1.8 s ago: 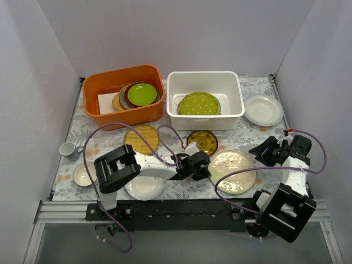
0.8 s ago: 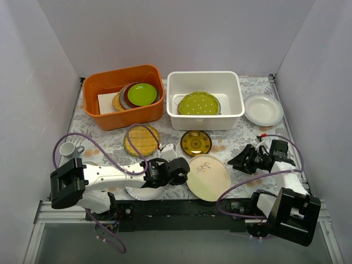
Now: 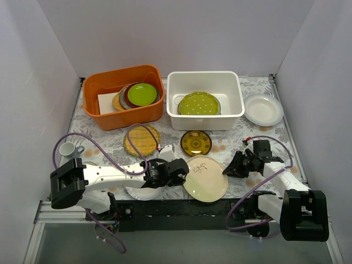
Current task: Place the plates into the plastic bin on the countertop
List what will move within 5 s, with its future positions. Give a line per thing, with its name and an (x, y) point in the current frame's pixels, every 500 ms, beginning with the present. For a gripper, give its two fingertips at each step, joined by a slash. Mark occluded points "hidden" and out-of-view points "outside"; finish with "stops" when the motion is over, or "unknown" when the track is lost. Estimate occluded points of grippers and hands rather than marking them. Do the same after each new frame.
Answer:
cream and green plate with twig pattern: (205, 179) (203, 180) (202, 181) (202, 182) (202, 182) (202, 182) (202, 176) (203, 167) (203, 158) (203, 131) (203, 105)
robot's left gripper: (182, 178)/(183, 178) (178, 184)/(180, 184) (178, 185)/(180, 185) (178, 185)/(180, 185) (178, 185)/(180, 184) (178, 183)/(189, 181) (185, 174)/(203, 171) (174, 169)/(194, 164) (167, 171)/(186, 166) (161, 171)/(181, 167) (163, 175)/(185, 173)
robot's right gripper: (223, 172)/(225, 173) (220, 172)/(222, 173) (216, 172)/(219, 173) (214, 175)/(216, 176) (215, 174)/(216, 175) (214, 173)/(215, 173) (215, 168)/(216, 168) (216, 162)/(217, 162) (217, 149)/(218, 149) (218, 123)/(219, 124) (217, 95)/(218, 96)

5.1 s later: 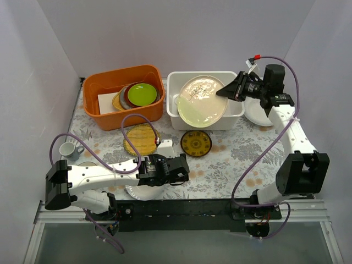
cream and green plate with twig pattern: (203, 101) (203, 92) (203, 91) (200, 97) (196, 101) (196, 103) stops
robot's right gripper: (217, 92)/(218, 93) (216, 83)/(217, 84) (216, 83)/(217, 84) (210, 90)/(212, 91) (209, 99)/(210, 100) (209, 103)/(212, 105) (210, 105)/(216, 108) (215, 103)/(223, 107) (221, 92)/(231, 95) (220, 107)/(229, 109) (219, 134)/(227, 136)

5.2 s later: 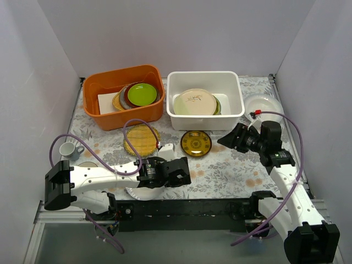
woven yellow bamboo plate: (141, 140) (141, 140) (141, 140) (141, 140) (141, 140) (141, 140) (141, 140) (141, 140) (144, 138) (145, 136) (160, 131)
robot's left gripper: (168, 181)/(189, 178) (160, 169)/(179, 164) (149, 165)/(165, 157) (148, 165)/(163, 158) (147, 161)/(162, 154) (145, 161)/(161, 155) (144, 162)/(160, 156) (144, 162)/(160, 156) (144, 162)/(160, 156) (144, 162)/(160, 156) (146, 157)/(161, 151)
robot's right gripper: (218, 140)/(225, 143) (199, 154)/(206, 155) (177, 161)/(185, 162) (160, 152)/(167, 155) (156, 149)/(162, 152) (153, 147)/(157, 151) (153, 146)/(155, 148) (154, 147)/(154, 147) (156, 145)/(157, 146) (156, 142)/(156, 142) (167, 138)/(168, 138)

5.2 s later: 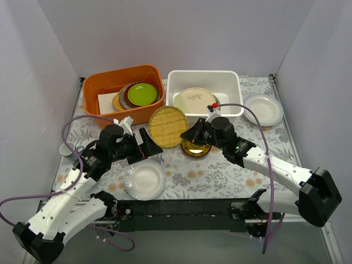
woven yellow bamboo plate: (168, 127) (191, 117) (195, 105) (199, 99) (201, 95) (200, 95) (201, 99) (200, 102) stops
robot's left gripper: (148, 156)/(162, 150) (148, 158)/(163, 151) (146, 162)/(162, 155) (136, 163)/(155, 157) (130, 167)/(150, 161) (131, 167)/(151, 162) (131, 168)/(151, 163) (131, 169)/(151, 164) (132, 169)/(152, 164) stops
robot's right gripper: (182, 134)/(182, 134) (204, 122)/(205, 123) (209, 111)/(209, 111) (215, 104)/(215, 104) (214, 100)/(214, 101) (213, 99)/(213, 99) (214, 103)/(214, 104) (210, 103)/(215, 108) (211, 105)/(216, 109) (219, 100)/(226, 104) (232, 89)/(242, 92)

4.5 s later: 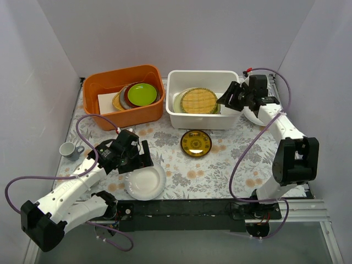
robot's left gripper: (133, 169)/(153, 164) (135, 170)/(154, 165) (136, 170)/(155, 165) (137, 170)/(156, 165) (139, 172)/(158, 168) stops
robot's right gripper: (218, 101)/(225, 105) (230, 89)/(240, 93) (248, 100)/(258, 107) (255, 113)/(263, 124) (257, 125)/(262, 139) (259, 128)/(259, 142) (262, 125)/(260, 137) (265, 122)/(263, 132) (258, 116)/(257, 125) (259, 118)/(259, 123) (258, 120)/(258, 121)

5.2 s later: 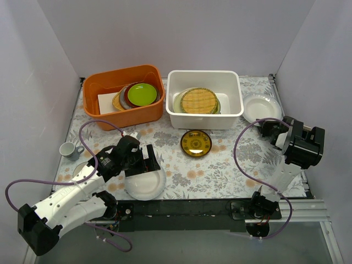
white deep plate: (261, 109) (265, 99) (270, 87) (257, 79) (234, 78) (216, 85) (206, 93) (204, 95) (202, 99) stops
robot's right gripper: (258, 120)/(257, 121) (262, 110)/(262, 112) (266, 102)/(266, 103) (254, 91)/(254, 93) (237, 87)/(238, 88) (219, 95)/(220, 96) (213, 104)/(214, 105) (212, 105)/(213, 106) (213, 104)/(215, 107) (223, 99)/(228, 105) (230, 102)/(236, 109)

